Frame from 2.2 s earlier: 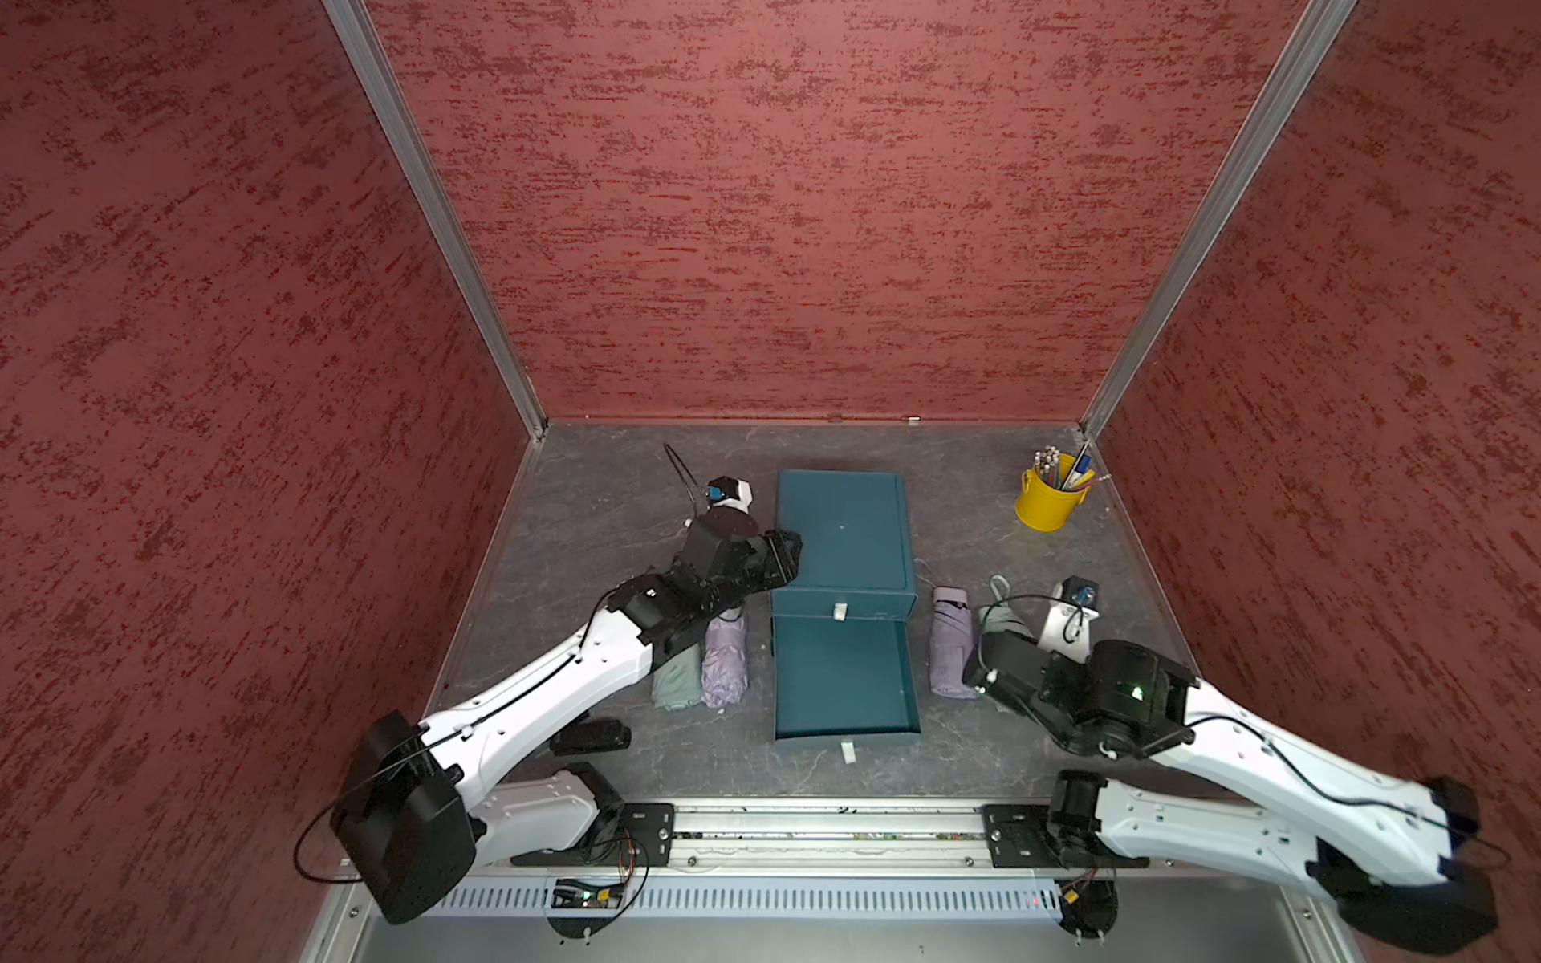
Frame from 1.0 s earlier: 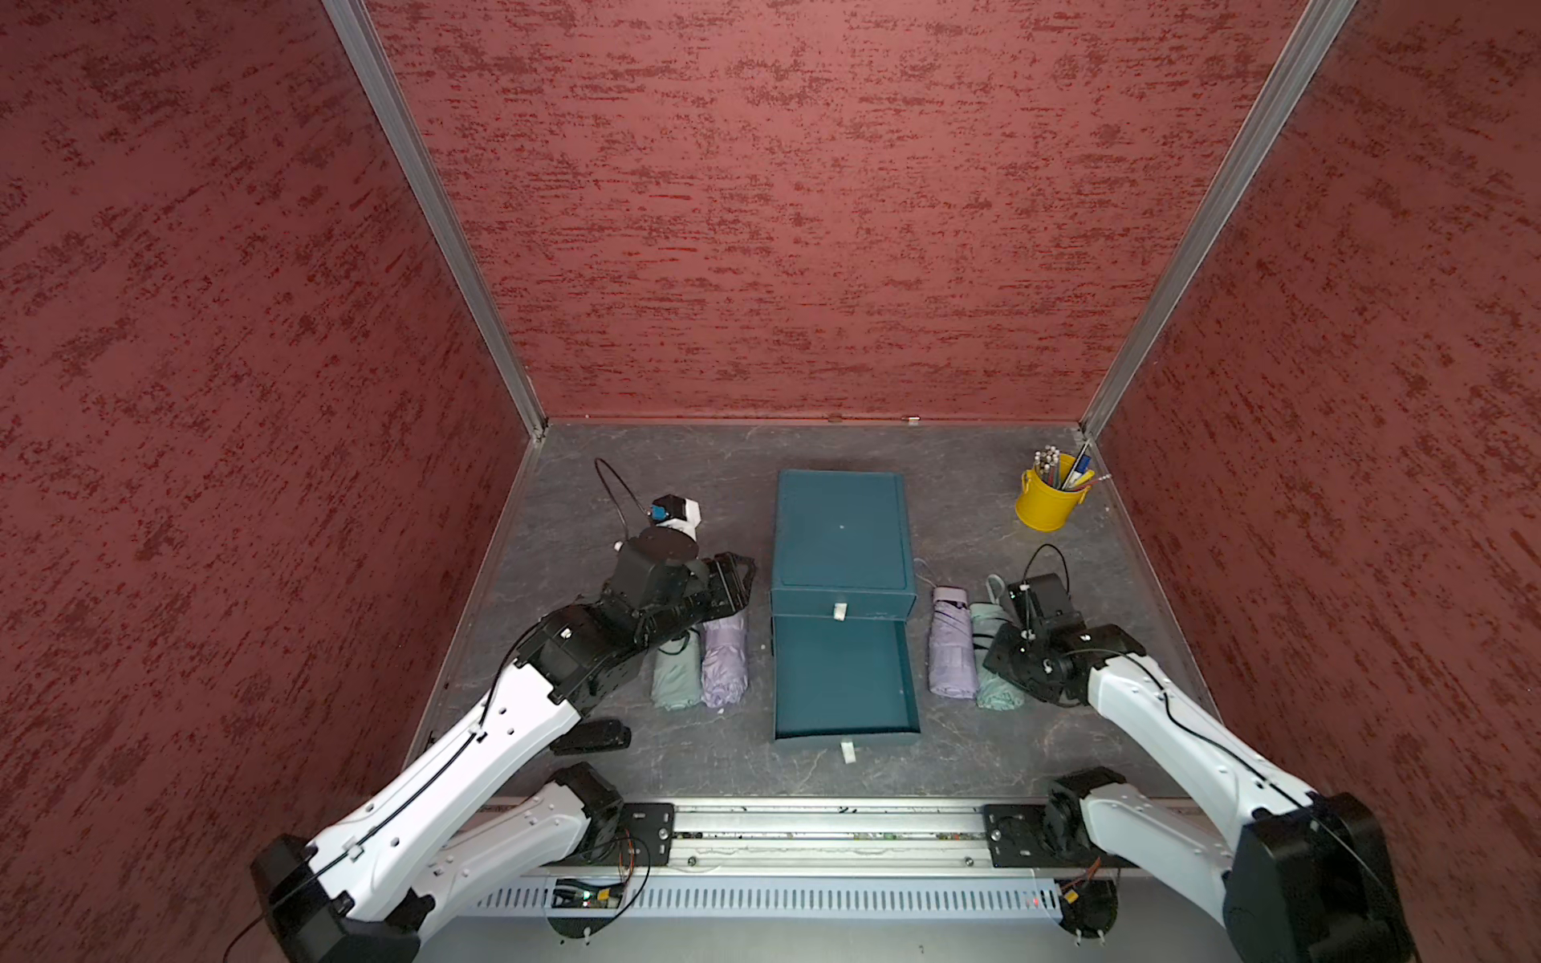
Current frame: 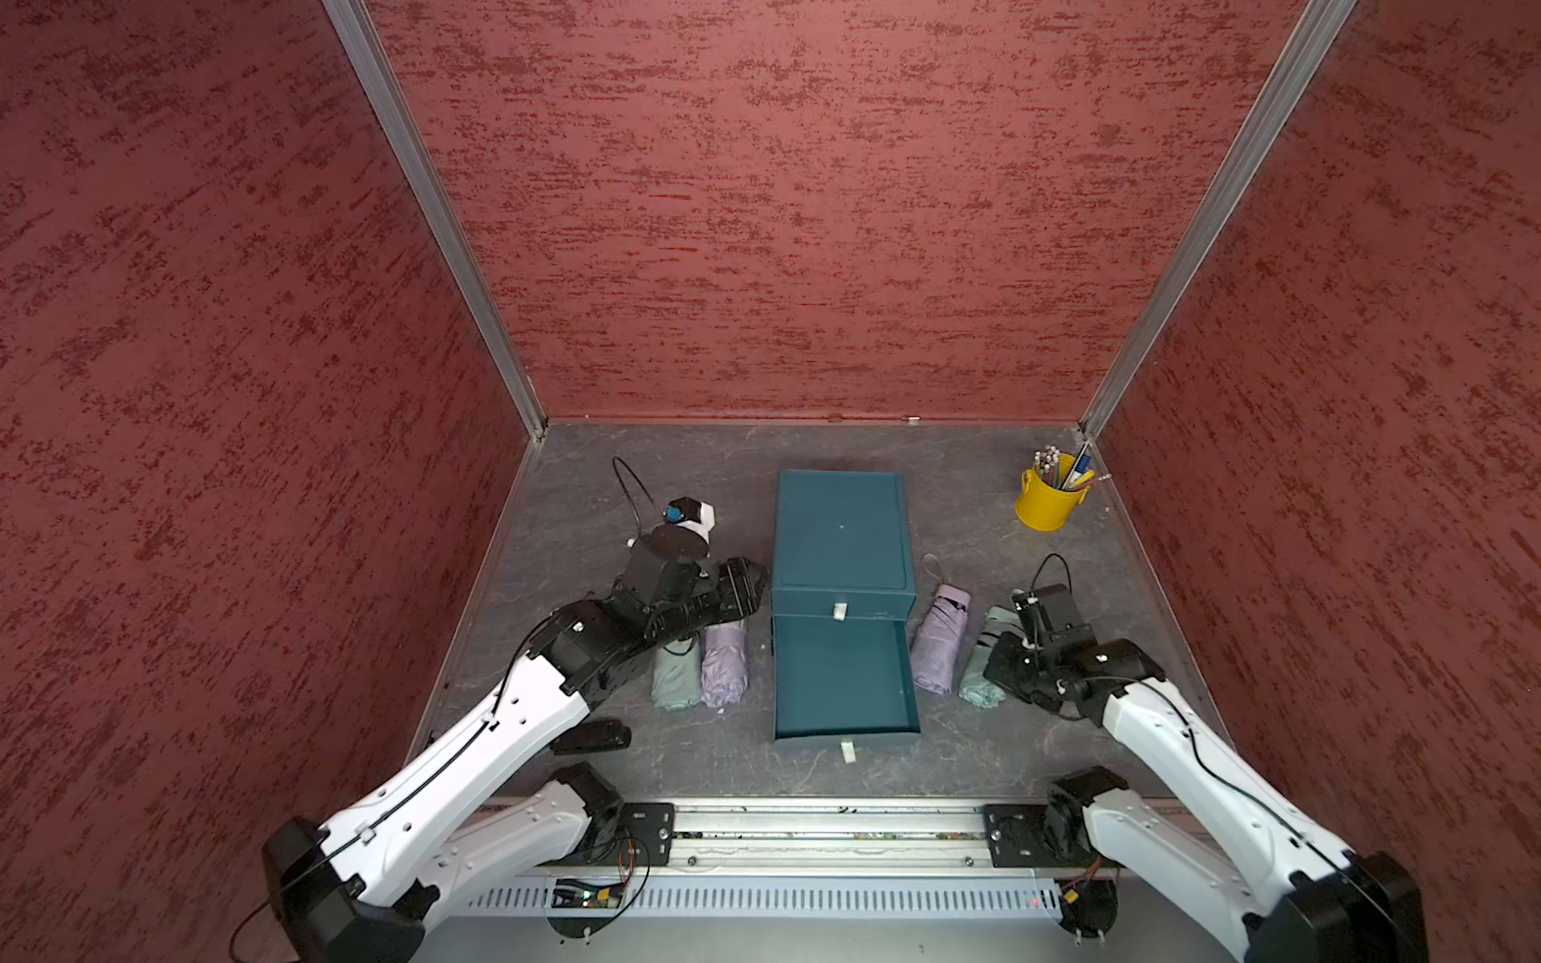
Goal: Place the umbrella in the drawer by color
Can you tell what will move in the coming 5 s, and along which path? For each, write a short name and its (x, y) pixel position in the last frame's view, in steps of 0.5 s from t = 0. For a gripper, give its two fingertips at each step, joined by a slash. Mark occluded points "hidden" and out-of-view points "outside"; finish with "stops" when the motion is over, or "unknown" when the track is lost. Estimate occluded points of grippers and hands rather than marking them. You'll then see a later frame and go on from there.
mint green folded umbrella: (992, 657) (920, 621) (848, 585) (809, 580) (797, 580) (800, 587) (802, 609) (805, 695) (807, 718) (808, 699) (809, 680)
robot's left gripper: (734, 578)/(766, 571) (762, 548)/(801, 550) (815, 550)/(850, 561) (815, 555)/(831, 557) (808, 555)/(813, 553) (816, 556)/(813, 557) (809, 564)/(813, 565) (735, 545)/(770, 536) (760, 560)/(800, 550) (773, 571)/(811, 565) (772, 572)/(810, 567)
robot's right gripper: (995, 669)/(997, 670) (1005, 561)/(1006, 561) (873, 606)/(875, 605) (829, 609)/(831, 607) (836, 615)/(866, 595) (806, 620)/(826, 612) (812, 629)/(820, 626) (820, 732)/(831, 729) (835, 752)/(847, 754) (821, 702)/(832, 709) (805, 688)/(818, 697)

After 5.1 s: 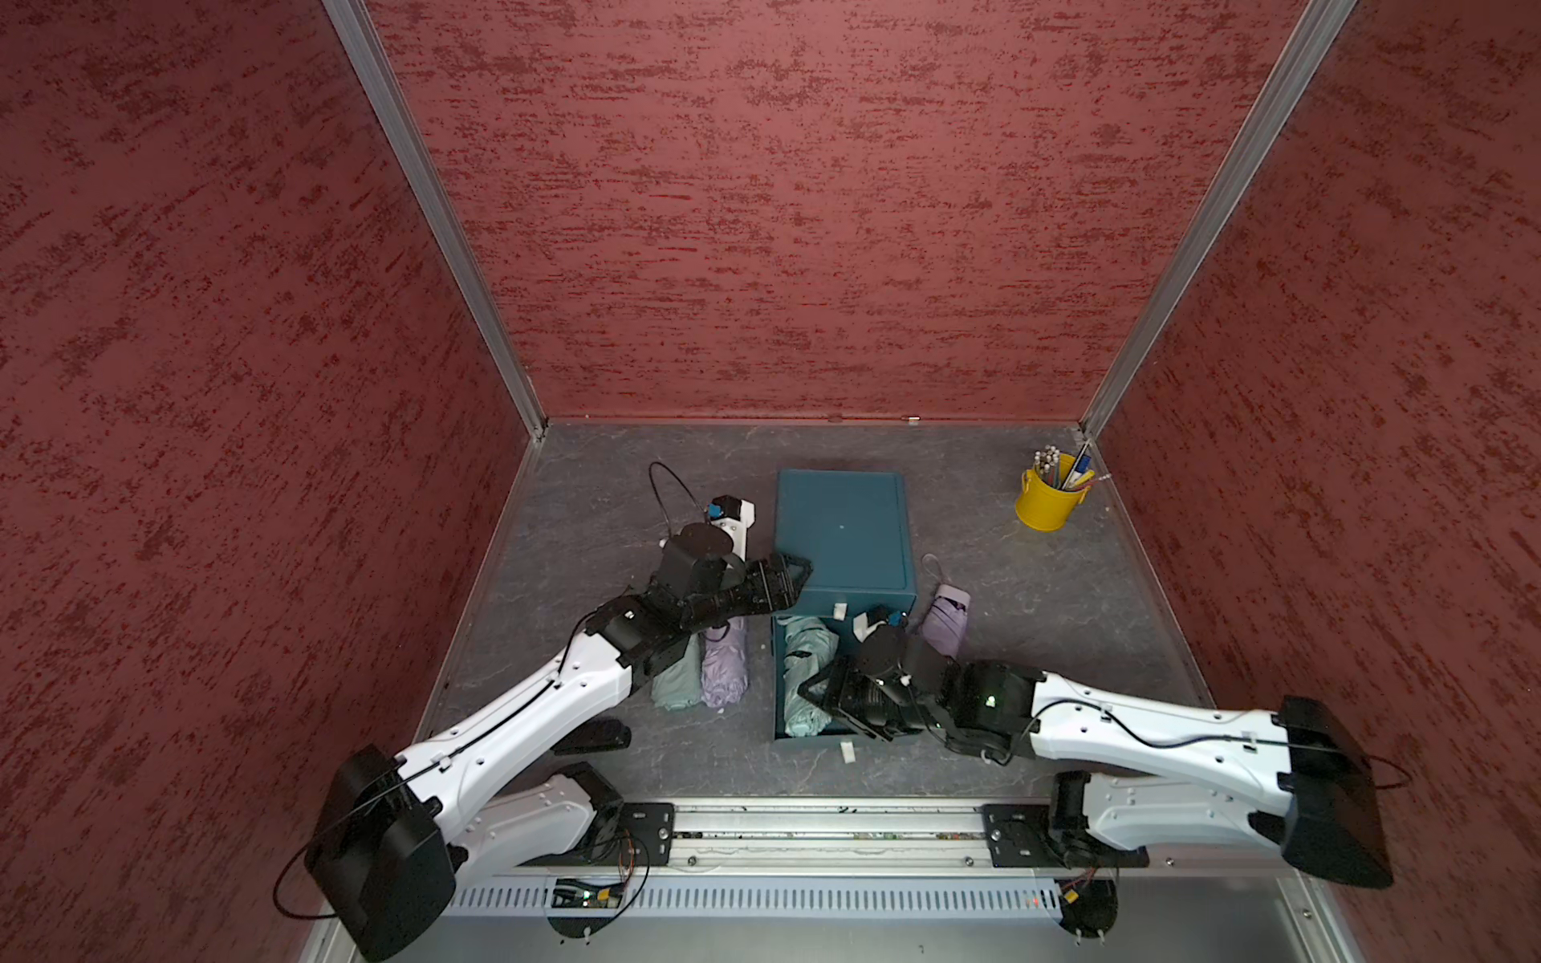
mint green folded umbrella: (677, 657) (677, 657) (677, 657) (673, 652) (667, 643) (661, 635) (673, 641) (685, 654) (689, 660) (699, 653) (743, 663)
robot's left gripper: (771, 572)/(810, 567) (723, 562)/(767, 549) (644, 644)/(669, 621) (651, 652)/(670, 632) (661, 633)/(667, 627) (649, 621)/(650, 621) (640, 586)/(640, 585) (665, 623)/(666, 623) (668, 621)/(668, 621) (668, 615)/(668, 615) (676, 613)/(700, 588)
robot's right gripper: (801, 688)/(820, 700) (805, 676)/(838, 690) (780, 712)/(807, 702) (775, 725)/(802, 713) (760, 728)/(788, 715) (761, 727)/(789, 714) (703, 708)/(750, 678) (697, 706)/(733, 682) (692, 701)/(724, 684) (705, 698)/(712, 695) (780, 698)/(787, 695)

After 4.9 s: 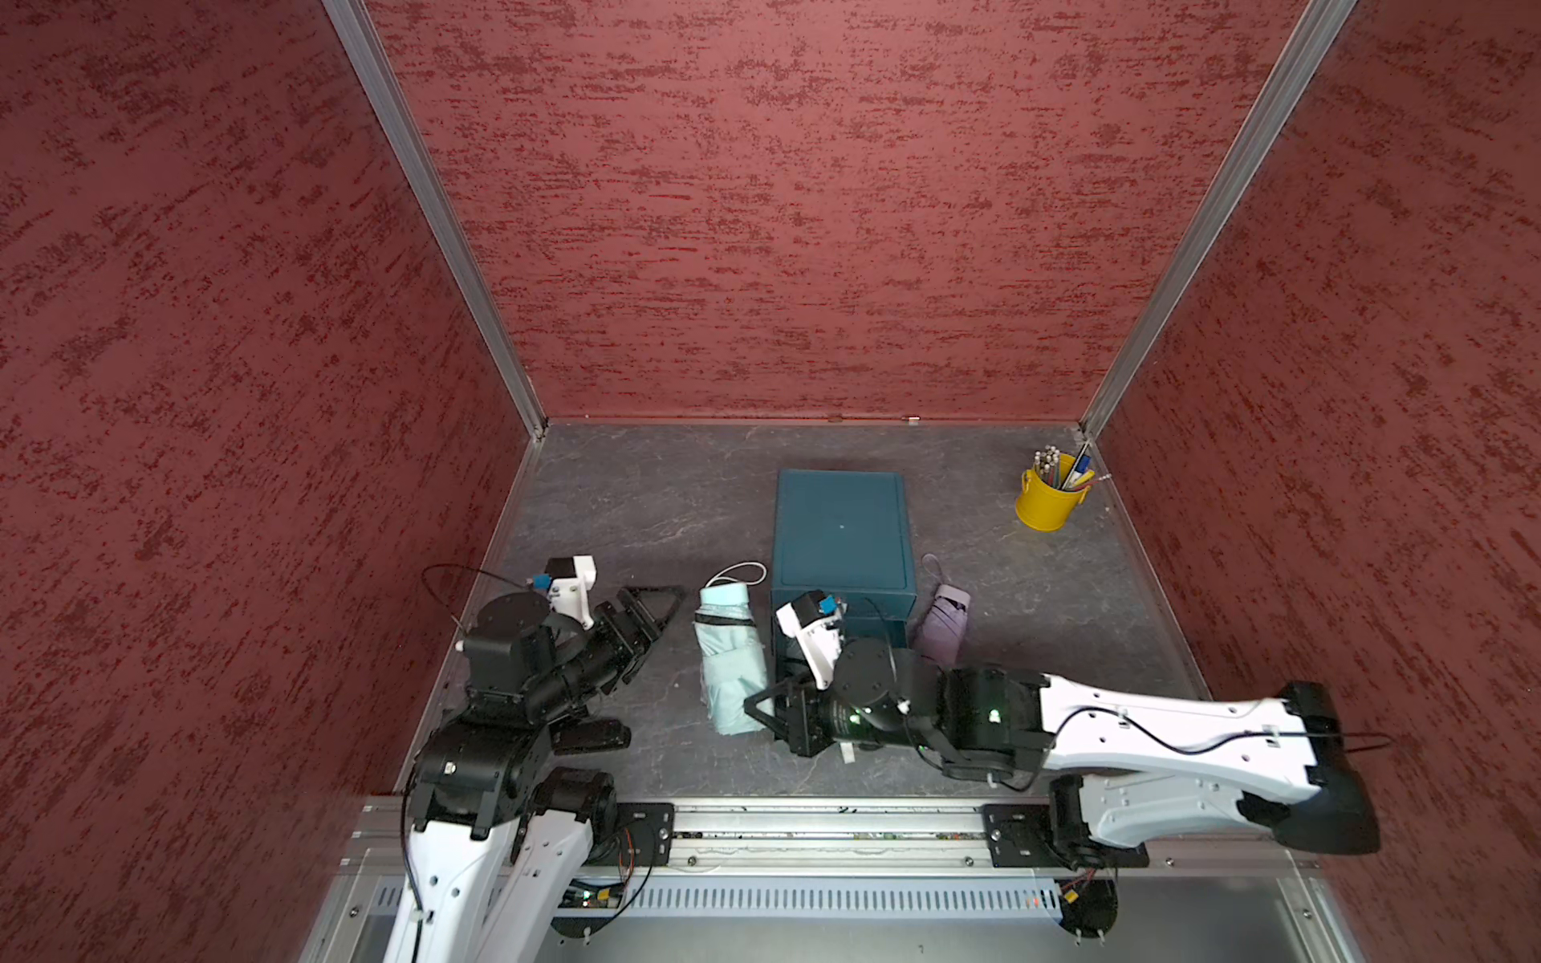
mint green folded umbrella: (730, 657) (797, 687) (864, 717) (863, 702) (861, 686) (859, 676) (857, 674) (872, 674) stops
robot's left gripper: (666, 621)/(686, 591) (740, 620)/(774, 621) (749, 596)/(790, 600) (748, 588)/(790, 590) (744, 586)/(787, 588) (743, 586)/(785, 588) (742, 586)/(786, 588) (736, 576)/(781, 575) (765, 558)/(793, 553) stops
robot's right gripper: (750, 701)/(757, 698) (860, 762)/(867, 760) (878, 763)/(885, 763) (875, 744)/(883, 747) (866, 718)/(873, 722) (864, 701)/(871, 705) (860, 691)/(880, 699) (852, 707)/(877, 704) (835, 775)/(867, 754) (843, 782)/(875, 764) (836, 767)/(863, 756)

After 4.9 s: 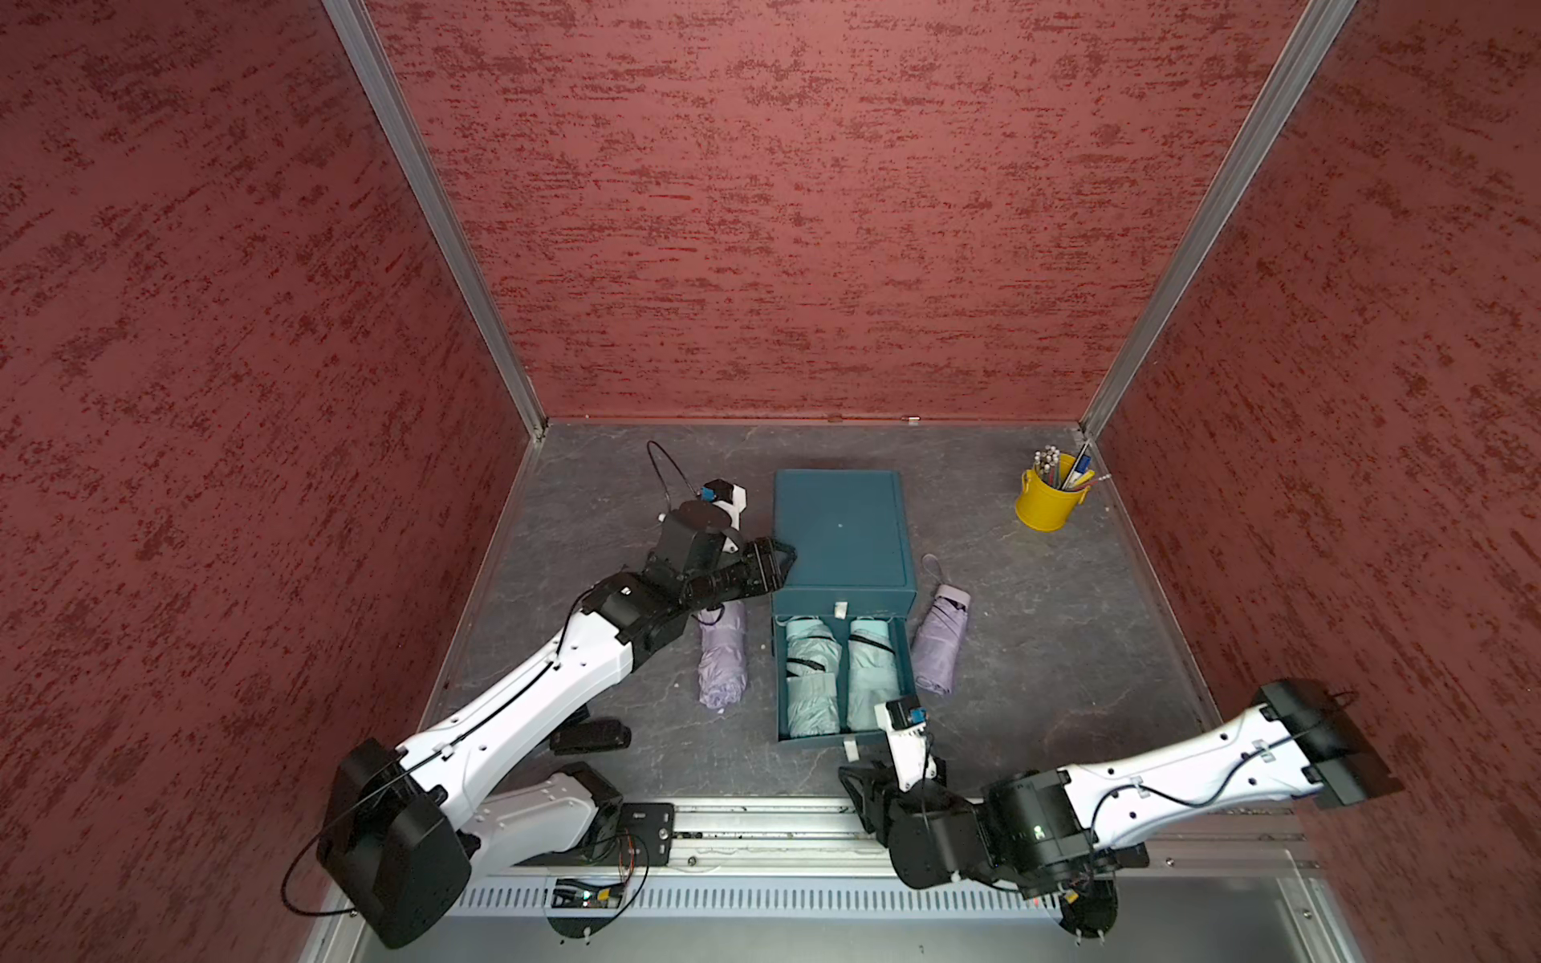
mint green folded umbrella: (811, 677) (811, 677) (808, 669) (805, 661) (806, 642) (808, 609) hidden hidden hidden hidden hidden
mint green folded umbrella: (872, 674) (872, 674) (867, 669) (863, 663) (864, 643) (866, 609) hidden hidden hidden hidden hidden
teal middle drawer: (848, 674) (845, 672) (840, 666) (834, 661) (837, 642) (839, 611) (842, 584) stops
robot's right gripper: (841, 774)/(871, 760) (845, 759)/(859, 756) (846, 758)/(848, 757) (830, 744)/(831, 743) (829, 722)/(834, 720) (828, 667)/(857, 664) (836, 637)/(860, 638) (836, 634)/(863, 638) (852, 678)/(878, 685) (814, 669)/(828, 678) (827, 662)/(838, 671)

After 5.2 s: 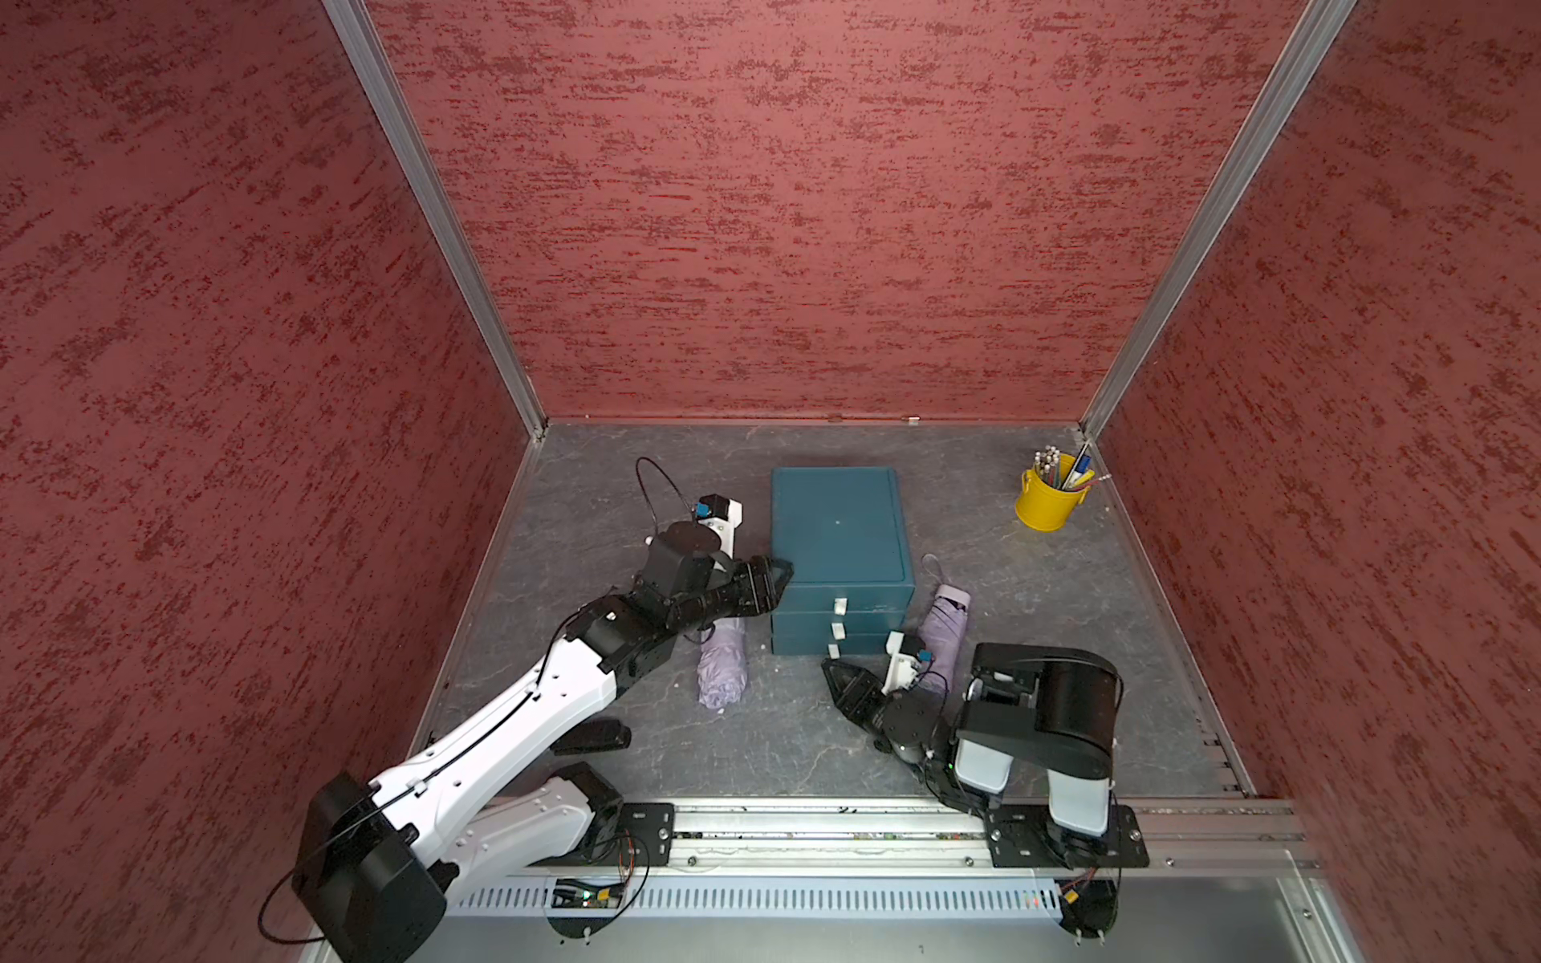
teal bottom drawer: (838, 595) (836, 592) (836, 592) (836, 599) (836, 636) (838, 672) (841, 694) (842, 703) (839, 694) stops
robot's left gripper: (759, 573)/(791, 571) (761, 572)/(791, 570) (763, 571)/(791, 570) (763, 570)/(791, 569) (764, 564)/(791, 561) (758, 555)/(784, 551) (757, 556)/(783, 552) (756, 556)/(782, 552) (757, 554)/(781, 553) (756, 552)/(782, 551) (759, 541)/(783, 541)
robot's right gripper: (829, 659)/(838, 666) (833, 654)/(841, 658) (831, 649)/(841, 652) (838, 648)/(838, 648) (839, 694)/(840, 694) (843, 739)/(844, 739) (846, 784)/(847, 783) (850, 786)/(851, 786) (842, 761)/(843, 760) (843, 743)/(889, 733) (951, 656)/(999, 668)

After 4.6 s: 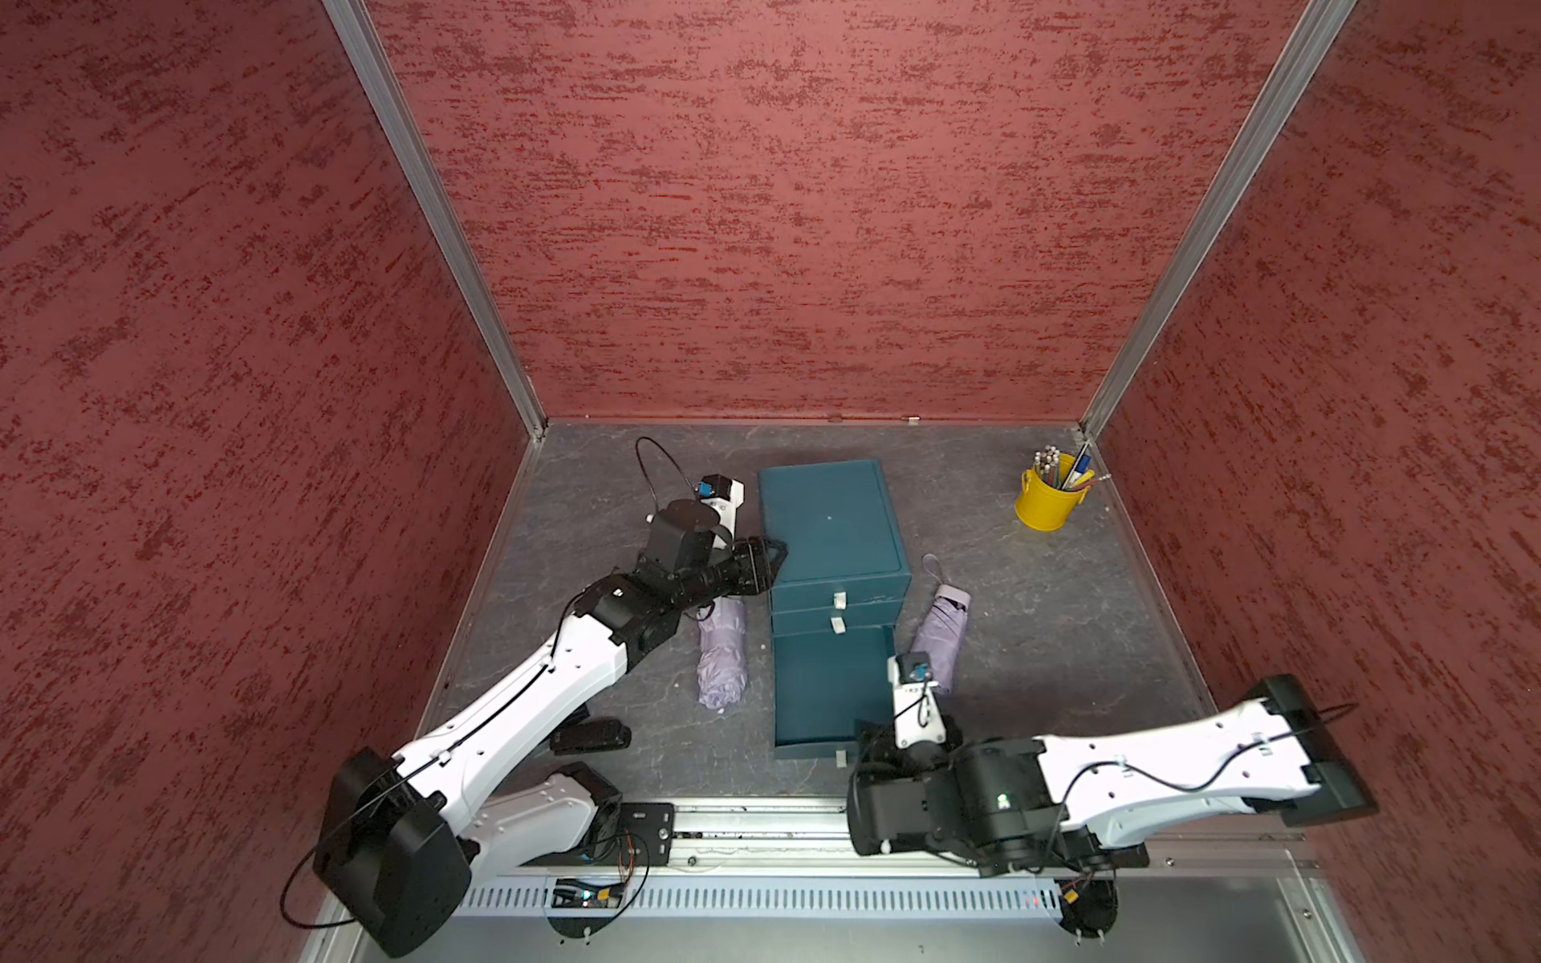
lilac folded umbrella: (939, 638) (939, 638) (939, 638) (941, 640) (954, 622) (962, 600) (916, 608) (865, 618) (814, 628) stops
robot's left gripper: (757, 551)/(783, 550) (759, 540)/(782, 540) (760, 528)/(782, 529) (737, 543)/(771, 544) (721, 579)/(755, 582) (771, 595)/(805, 609) (843, 615)/(874, 645) (844, 606)/(859, 623) (834, 608)/(840, 616) (839, 616)/(838, 623) (835, 613)/(836, 629)
robot's right gripper: (858, 723)/(908, 716) (943, 656)/(990, 668) (911, 657)/(961, 673) (918, 654)/(953, 668) (947, 659)/(949, 660) (972, 627)/(977, 627) (904, 647)/(907, 645) (851, 660)/(854, 657) (836, 657)/(854, 634) (822, 666)/(834, 653) (835, 666)/(838, 663)

